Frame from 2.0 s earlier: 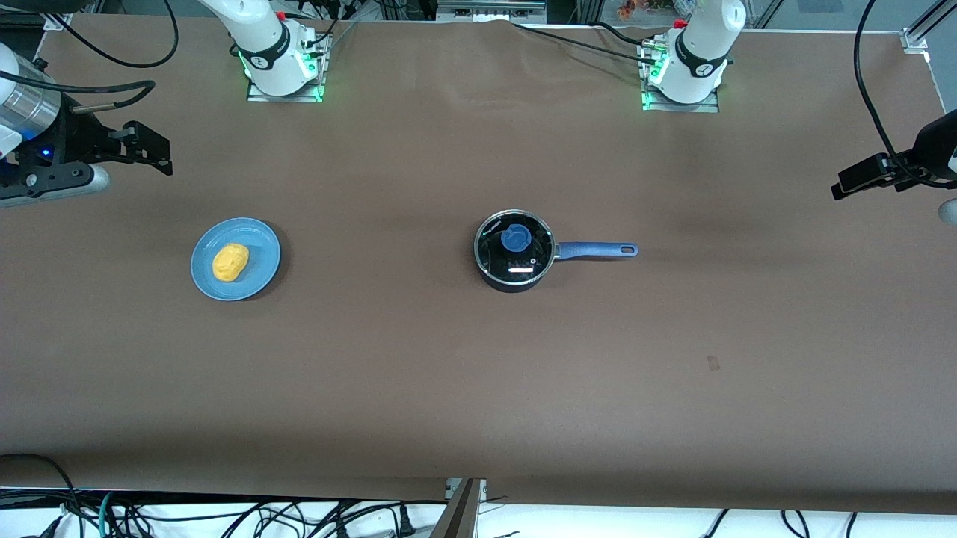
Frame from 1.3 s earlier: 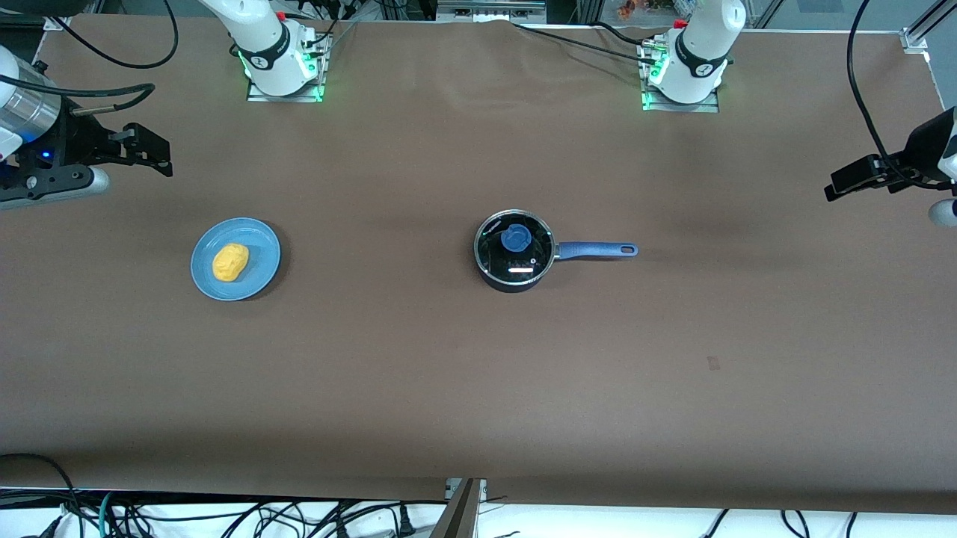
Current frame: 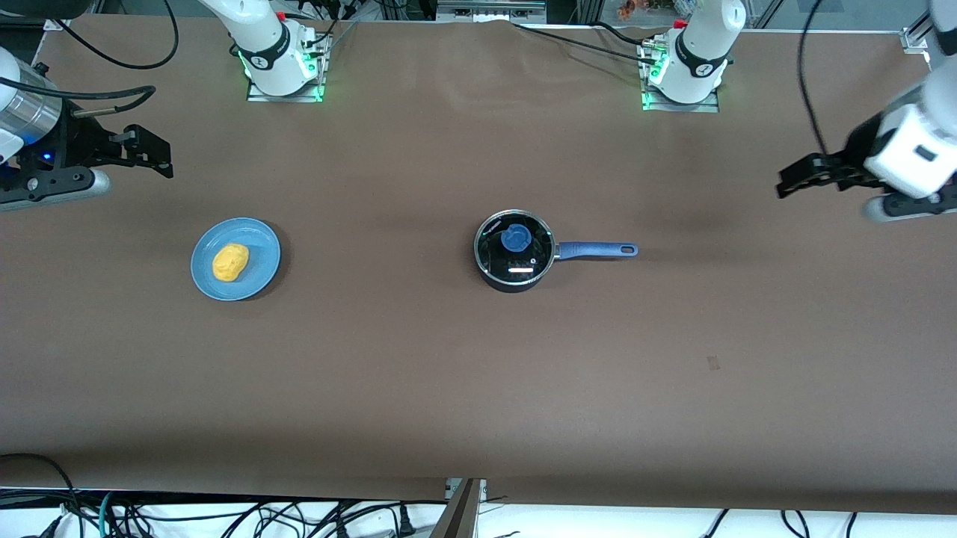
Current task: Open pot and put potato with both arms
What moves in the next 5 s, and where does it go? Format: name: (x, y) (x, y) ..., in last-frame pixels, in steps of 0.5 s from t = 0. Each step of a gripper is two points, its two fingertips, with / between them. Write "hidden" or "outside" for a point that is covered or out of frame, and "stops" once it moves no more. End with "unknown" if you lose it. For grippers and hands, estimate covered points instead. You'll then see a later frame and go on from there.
glass lid with blue knob: (514, 247) (514, 247) (514, 247) (514, 247) (514, 247) (514, 247) (515, 247) (516, 247) (523, 246) (531, 244) (548, 249)
robot's left gripper: (779, 192)/(834, 185) (653, 217)/(703, 207) (558, 233)/(602, 220) (492, 233)/(534, 224) (494, 246)/(535, 241) (501, 243)/(542, 240) (505, 240)/(545, 239) (505, 239)/(543, 239) (508, 237)/(538, 237) (516, 235)/(541, 234) (532, 234)/(559, 231)
robot's right gripper: (106, 183)/(167, 173) (107, 183)/(168, 174) (110, 189)/(171, 181) (117, 197)/(176, 190) (124, 207)/(182, 200) (125, 210)/(181, 203) (131, 231)/(184, 227) (156, 260)/(202, 260) (186, 266)/(226, 274) (202, 257)/(239, 269) (207, 258)/(241, 270)

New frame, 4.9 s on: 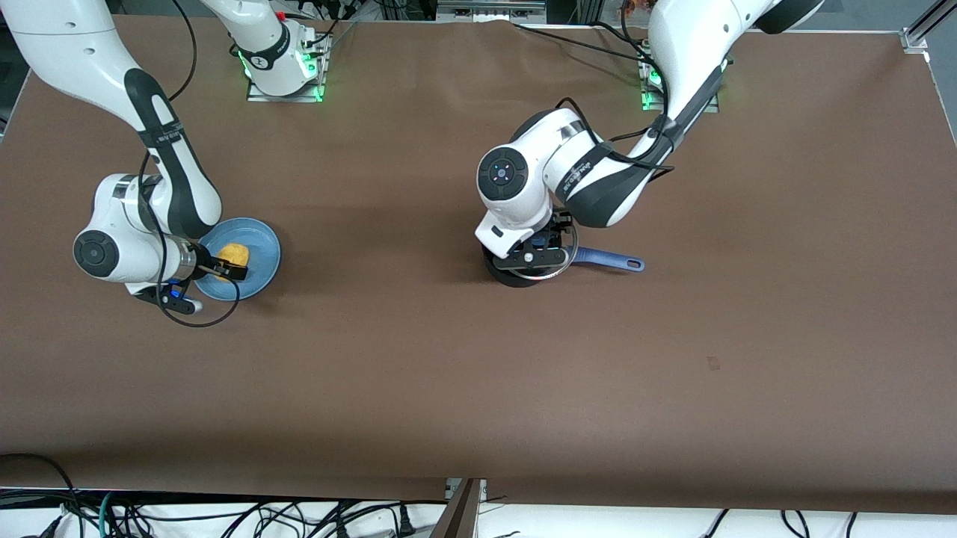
glass lid with blue knob: (537, 244) (594, 269) (665, 291) (713, 302) (736, 299) stops
yellow potato: (232, 260) (227, 258) (243, 255) (346, 245) (476, 235) (511, 235) (514, 238) (516, 240) (526, 247) (517, 238) (516, 240)
robot's left gripper: (528, 234)/(554, 232) (583, 261)/(613, 256) (665, 287)/(696, 282) (710, 298)/(740, 297) (731, 294)/(758, 296) (737, 297)/(782, 301) (794, 302)/(842, 302) (856, 275)/(908, 272) (871, 223)/(927, 216) (872, 192)/(932, 185) (862, 189)/(922, 184)
robot's right gripper: (206, 258)/(241, 270) (215, 260)/(237, 268) (213, 259)/(238, 266) (332, 249)/(360, 252) (457, 234)/(485, 235) (501, 234)/(527, 234) (501, 236)/(526, 236) (500, 235)/(529, 235) (468, 230)/(513, 231) (351, 249)/(401, 246) (192, 244)/(249, 235)

